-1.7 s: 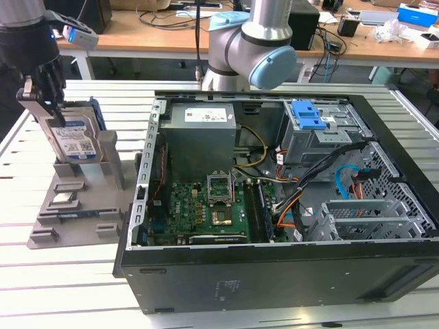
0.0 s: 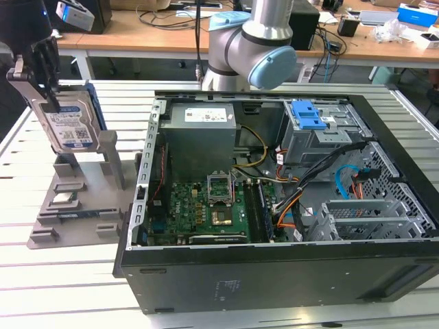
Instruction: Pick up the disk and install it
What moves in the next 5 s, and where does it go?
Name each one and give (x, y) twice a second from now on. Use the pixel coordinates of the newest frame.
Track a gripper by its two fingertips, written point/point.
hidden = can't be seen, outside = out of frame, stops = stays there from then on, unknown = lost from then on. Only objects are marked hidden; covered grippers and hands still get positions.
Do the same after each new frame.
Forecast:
hard disk in blue caddy: (69, 120) (67, 114) (65, 108) (63, 102) (61, 97) (59, 92) (57, 87) (55, 83) (53, 78) (51, 73) (50, 69)
gripper: (58, 102)/(54, 111) (56, 97)/(52, 106) (53, 88)/(48, 97) (50, 80)/(45, 89) (48, 76)/(43, 84) (46, 70)/(41, 78) (43, 63)/(38, 72) (41, 58)/(36, 67) (39, 53)/(34, 62) (37, 48)/(31, 57) (34, 41)/(28, 49)

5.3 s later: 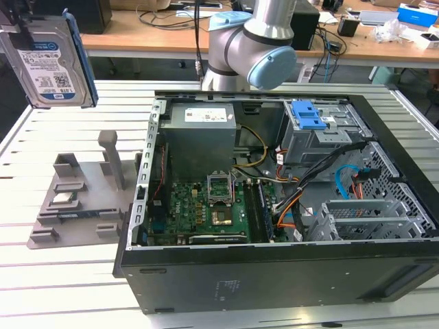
hard disk in blue caddy: (49, 66) (46, 59) (43, 52) (40, 44) (37, 39) (35, 34) (32, 29) (30, 24) (28, 18) (26, 12) (24, 8)
gripper: (32, 37)/(26, 45) (30, 31)/(24, 39) (27, 24)/(20, 32) (23, 15)/(16, 22) (20, 7)/(13, 15) (18, 2)/(10, 9) outside/(8, 3) outside outside outside outside

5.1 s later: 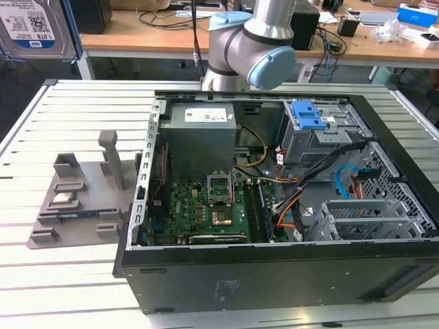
hard disk in blue caddy: (23, 7) (20, 2) (17, 0) (14, 0) (23, 0) (33, 0) (43, 0) (53, 0) (60, 0) (69, 0) (79, 0)

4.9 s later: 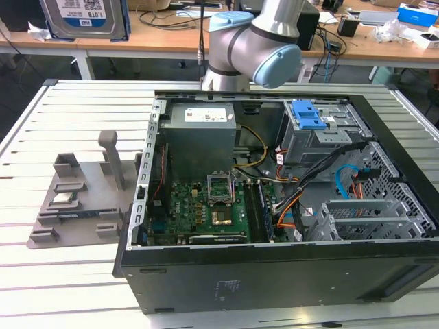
hard disk in blue caddy: (78, 0) (87, 0) (95, 0) (104, 0) (113, 0) (122, 0) (133, 0) (145, 0) (153, 0) (161, 0) (169, 0)

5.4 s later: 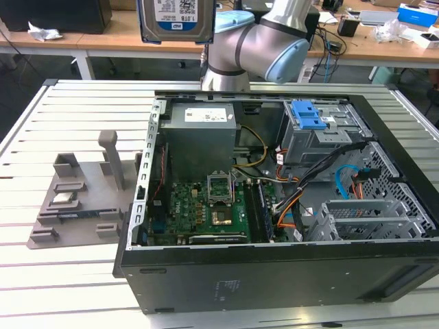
hard disk in blue caddy: (176, 0) (183, 0) (190, 0) (197, 0) (201, 0) (206, 0) (212, 0) (218, 0) (223, 0) (228, 0) (235, 0)

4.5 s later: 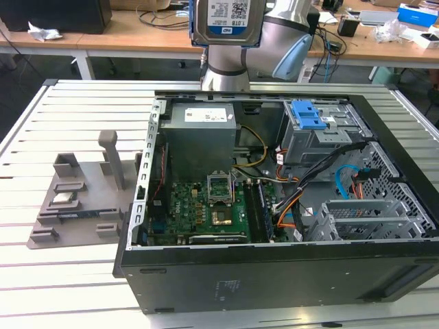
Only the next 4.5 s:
hard disk in blue caddy: (228, 0) (235, 0) (243, 0) (248, 1) (252, 2) (255, 6) (255, 18) (255, 28) (254, 36) (254, 40)
gripper: outside outside outside outside outside outside outside outside (247, 1)/(251, 8) (247, 5)/(251, 12)

